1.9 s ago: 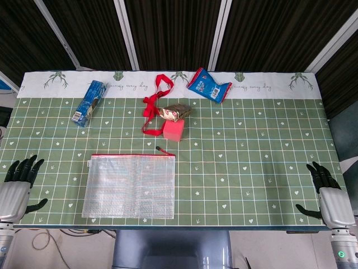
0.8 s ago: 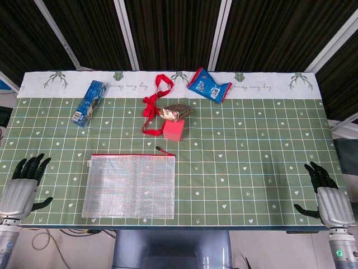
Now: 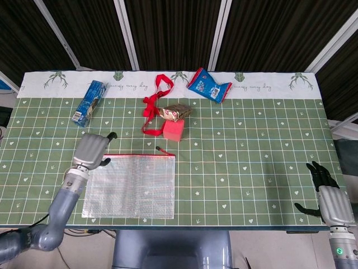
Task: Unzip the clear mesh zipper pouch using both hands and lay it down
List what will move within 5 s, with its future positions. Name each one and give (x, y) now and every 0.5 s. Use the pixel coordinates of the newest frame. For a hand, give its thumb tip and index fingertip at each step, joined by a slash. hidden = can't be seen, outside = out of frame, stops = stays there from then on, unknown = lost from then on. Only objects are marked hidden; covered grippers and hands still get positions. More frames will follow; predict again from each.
clear mesh zipper pouch: (131, 186) (131, 186) (131, 186) (131, 186) (131, 186) (131, 186) (147, 177) (162, 169) (170, 167) (173, 167) (174, 167)
left robot hand: (110, 160)/(116, 137) (143, 151)/(147, 142) (160, 151)/(163, 146) (162, 151)/(165, 148) (162, 150)/(163, 148) (165, 149)/(167, 146) (182, 138)/(185, 135) (196, 131)/(199, 127) (201, 130)/(204, 126) (205, 129)/(208, 126) (206, 130)/(210, 126)
right robot hand: (295, 203)/(307, 164) (295, 203)/(307, 164) (295, 203)/(309, 164) (295, 203)/(309, 164) (295, 203)/(309, 164) (294, 204)/(308, 164) (288, 201)/(302, 162) (264, 186)/(276, 153) (227, 165)/(234, 146) (210, 153)/(217, 141) (206, 147)/(212, 141)

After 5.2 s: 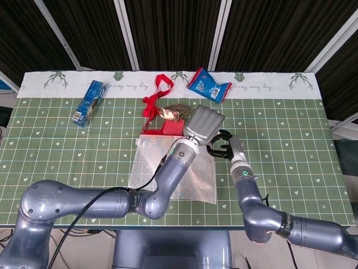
clear mesh zipper pouch: (174, 168) (174, 168) (178, 164) (186, 160) (195, 154) (202, 140) (201, 134) (202, 132) (205, 133) (207, 134) (210, 140)
left robot hand: (206, 131)/(210, 127) (205, 129)/(208, 126) (198, 128)/(201, 124) (192, 125)/(195, 121) (186, 122)/(188, 119) (174, 118)/(176, 115) (151, 116)/(152, 112) (139, 113)/(141, 110) (135, 113)/(136, 110) (132, 120)/(137, 103) (122, 136)/(130, 98)
right robot hand: (208, 146)/(211, 142) (207, 145)/(210, 142) (208, 139)/(212, 137) (214, 133)/(217, 131) (224, 126)/(228, 124) (245, 114)/(249, 112) (252, 115)/(256, 113) (256, 114)/(260, 112) (259, 114)/(263, 113) (256, 118)/(269, 108) (256, 131)/(281, 103)

